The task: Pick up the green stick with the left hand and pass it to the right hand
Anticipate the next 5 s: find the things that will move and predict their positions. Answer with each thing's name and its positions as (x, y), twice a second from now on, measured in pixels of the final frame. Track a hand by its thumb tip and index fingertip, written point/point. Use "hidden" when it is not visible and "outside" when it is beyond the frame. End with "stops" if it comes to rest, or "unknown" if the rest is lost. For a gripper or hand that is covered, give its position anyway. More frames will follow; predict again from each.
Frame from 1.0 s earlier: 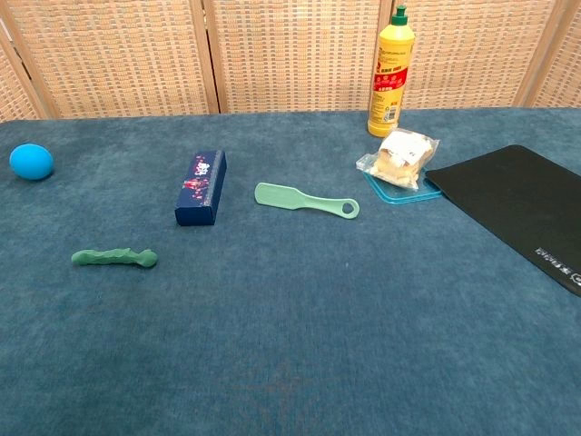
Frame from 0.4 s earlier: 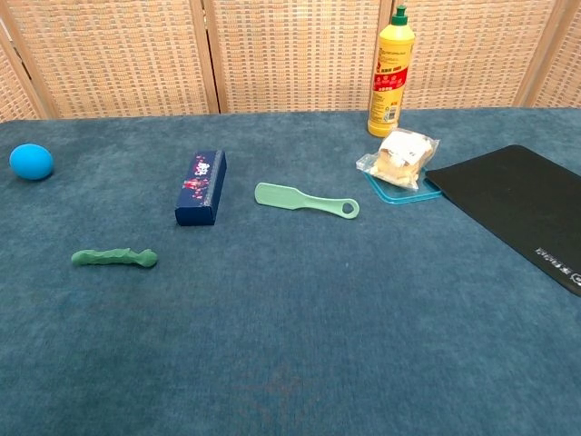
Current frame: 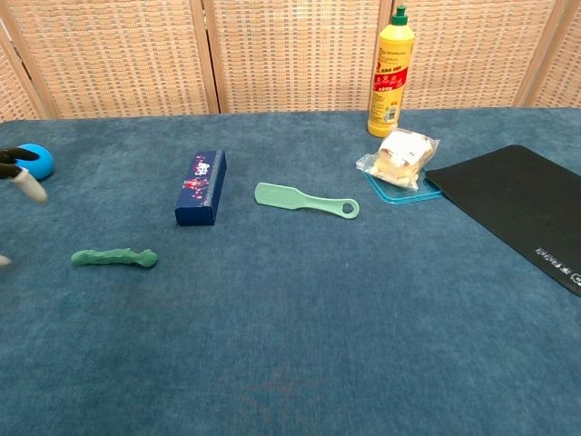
green putty stick: (114, 257) (114, 257) (114, 257) (114, 257) (113, 259) (116, 242) (165, 180) (275, 136) (368, 127) (407, 145) (420, 155)
left robot hand: (9, 262)/(44, 199) (74, 258)/(92, 230) (88, 262)/(99, 243) (90, 262)/(101, 248) (92, 264)/(98, 253) (93, 249)/(97, 240) (141, 203)/(143, 188) (253, 173)/(252, 156) (343, 165)/(341, 151) (376, 182)/(374, 167) (392, 194)/(388, 179)
right robot hand: outside outside outside outside outside outside outside outside (566, 115)/(525, 53) (488, 138)/(439, 74) (454, 140)/(421, 96)

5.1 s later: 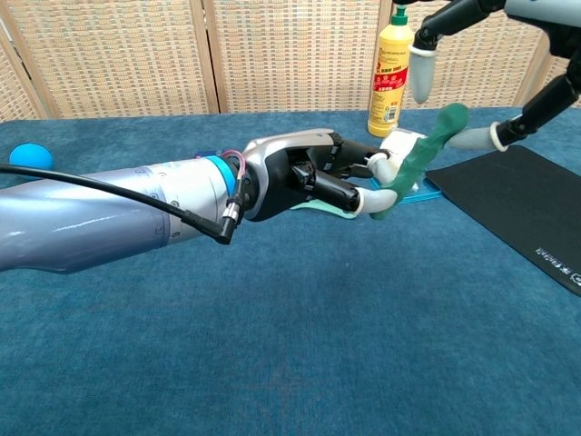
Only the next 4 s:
green putty stick: (421, 157) (418, 161) (420, 151) (419, 148) (422, 145) (417, 132) (400, 104) (373, 72) (333, 57)
left robot hand: (394, 196)/(389, 181) (391, 199)/(388, 183) (388, 190)/(385, 174) (387, 187)/(384, 171) (387, 183)/(384, 168) (364, 170)/(363, 158) (291, 153)/(292, 144) (194, 128)/(197, 121) (85, 106)/(89, 99)
right robot hand: (449, 140)/(420, 100) (458, 136)/(436, 109) (452, 136)/(425, 108) (447, 136)/(429, 114) (448, 134)/(440, 119) (456, 121)/(449, 106) (483, 78)/(478, 65) (522, 33)/(520, 20) outside

